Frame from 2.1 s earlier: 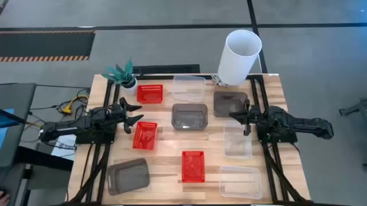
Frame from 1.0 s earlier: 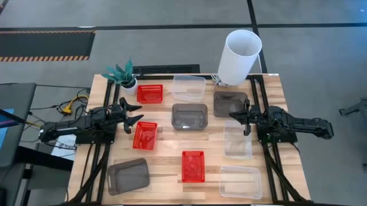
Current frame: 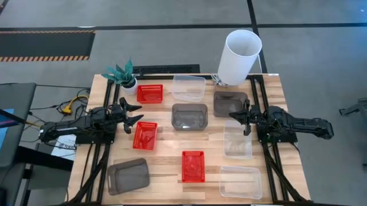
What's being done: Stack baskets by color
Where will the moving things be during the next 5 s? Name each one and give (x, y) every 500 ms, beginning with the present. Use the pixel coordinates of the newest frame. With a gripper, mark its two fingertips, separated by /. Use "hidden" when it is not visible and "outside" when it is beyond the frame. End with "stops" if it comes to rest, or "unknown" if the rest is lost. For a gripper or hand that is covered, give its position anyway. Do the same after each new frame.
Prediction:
clear plastic basket: (237, 139) (237, 139) (237, 139) (237, 139) (237, 140) (237, 142) (236, 143) (220, 128) (193, 102) (184, 85) (188, 81)
robot's left gripper: (142, 108)/(144, 115) (142, 108)/(143, 114) (142, 109)/(143, 116) (144, 106)/(145, 115) (151, 107)/(152, 116) stops
robot's right gripper: (229, 115)/(229, 114) (229, 114)/(229, 113) (232, 108)/(232, 105) (229, 113)/(232, 110) (248, 134)/(253, 131) (246, 139)/(255, 137) (249, 137)/(250, 137) (232, 120)/(232, 120) (197, 87)/(197, 87) (186, 70)/(186, 70) (189, 69)/(189, 69)

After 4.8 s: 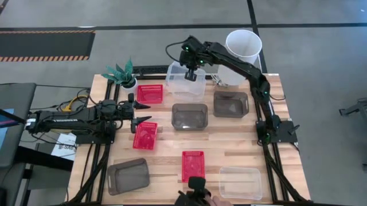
clear plastic basket: (186, 80) (192, 84) (194, 88) stops
clear plastic basket: (240, 183) (240, 183) (240, 183) (240, 183) (240, 183) (240, 183) (240, 183) (240, 183) (235, 179) (221, 144) (213, 124)
robot's right gripper: (187, 66)/(187, 66) (192, 70)/(192, 70) (193, 77)/(193, 77) (192, 81)/(191, 76) (195, 90)/(196, 83) (215, 145)/(217, 136) (233, 171)/(235, 163) (238, 171)/(239, 163) (236, 163)/(236, 163) (218, 128)/(218, 128) (195, 88)/(195, 88)

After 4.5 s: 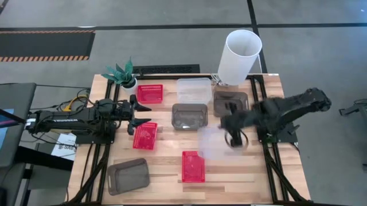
clear plastic basket: (221, 144) (213, 124) (204, 104) (196, 84) (196, 86) (197, 88) stops
robot's left gripper: (151, 110)/(151, 119) (152, 111)/(151, 119) (152, 112)/(151, 121) (152, 112)/(151, 121) (152, 113)/(151, 122) (152, 113)/(151, 122) (152, 113)/(151, 122) (151, 114)/(151, 122) (148, 115)/(149, 122) (153, 119)/(152, 127) (151, 122)/(151, 129)
robot's right gripper: (218, 128)/(218, 128) (195, 88)/(195, 88) (188, 72)/(188, 72) (194, 74)/(194, 74) (196, 74)/(196, 74) (195, 80)/(195, 80) (194, 81)/(194, 78) (193, 82)/(193, 77) (199, 111)/(199, 105) (212, 146)/(212, 141) (221, 152)/(222, 148)

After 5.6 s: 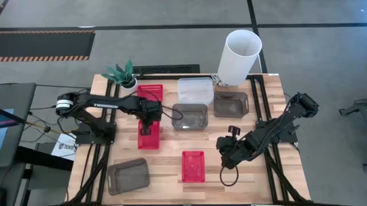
red basket: (149, 135) (155, 103) (157, 86) (154, 86) (152, 87) (152, 90) stops
robot's left gripper: (152, 122)/(152, 122) (156, 91)/(156, 91) (145, 82)/(145, 82) (140, 84)/(140, 84) (139, 86)/(139, 86) (139, 87)/(140, 87) (138, 88)/(142, 89) (142, 89)/(147, 91) (172, 129)/(173, 135) (192, 151)/(191, 158) (195, 149)/(194, 155)
robot's right gripper: (221, 149)/(222, 144) (219, 149)/(220, 144) (218, 146)/(218, 141) (220, 148)/(220, 143) (225, 152)/(224, 147) (223, 150)/(223, 145) (223, 149)/(222, 144) (222, 152)/(221, 147) (224, 157)/(224, 152) (226, 164)/(226, 159) (227, 169)/(227, 164)

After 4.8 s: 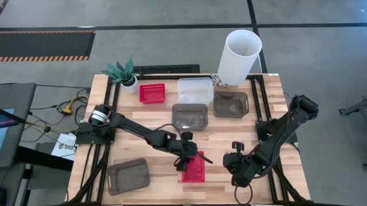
red basket: (193, 167) (193, 167) (193, 167) (193, 167) (193, 149) (171, 114) (154, 87) (153, 88) (153, 90) stops
robot's left gripper: (195, 151)/(194, 158) (194, 149)/(193, 155) (192, 150)/(192, 152) (193, 153)/(193, 153) (188, 134)/(188, 134) (149, 93)/(149, 93) (142, 87)/(142, 87) (141, 88)/(141, 88) (141, 89)/(142, 89) stops
robot's right gripper: (227, 168)/(227, 163) (227, 168)/(227, 163) (226, 167)/(226, 162) (226, 167)/(226, 162) (226, 167)/(226, 162) (219, 166)/(218, 161) stops

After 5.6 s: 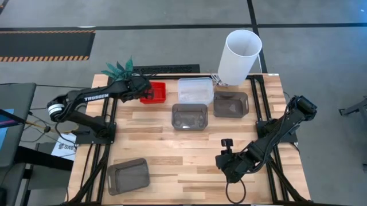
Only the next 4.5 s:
gray plastic basket: (128, 176) (128, 176) (128, 176) (128, 176) (128, 176) (137, 167) (158, 143) (180, 119) (186, 111) (184, 115)
robot's left gripper: (141, 91)/(141, 91) (147, 88)/(147, 88) (157, 130)/(157, 130) (134, 155)/(135, 158) (133, 155)/(133, 164) (129, 161)/(129, 162) (154, 152)/(154, 152) (182, 108)/(182, 108) (189, 99)/(189, 99) (186, 105)/(186, 105)
robot's right gripper: (218, 164)/(217, 159) (219, 164)/(218, 159) (215, 159)/(214, 154) (212, 158)/(211, 153) (212, 158)/(211, 153) (212, 157)/(212, 152) (217, 161)/(216, 156) (221, 157)/(221, 152) (222, 144)/(222, 139) (223, 143)/(223, 138)

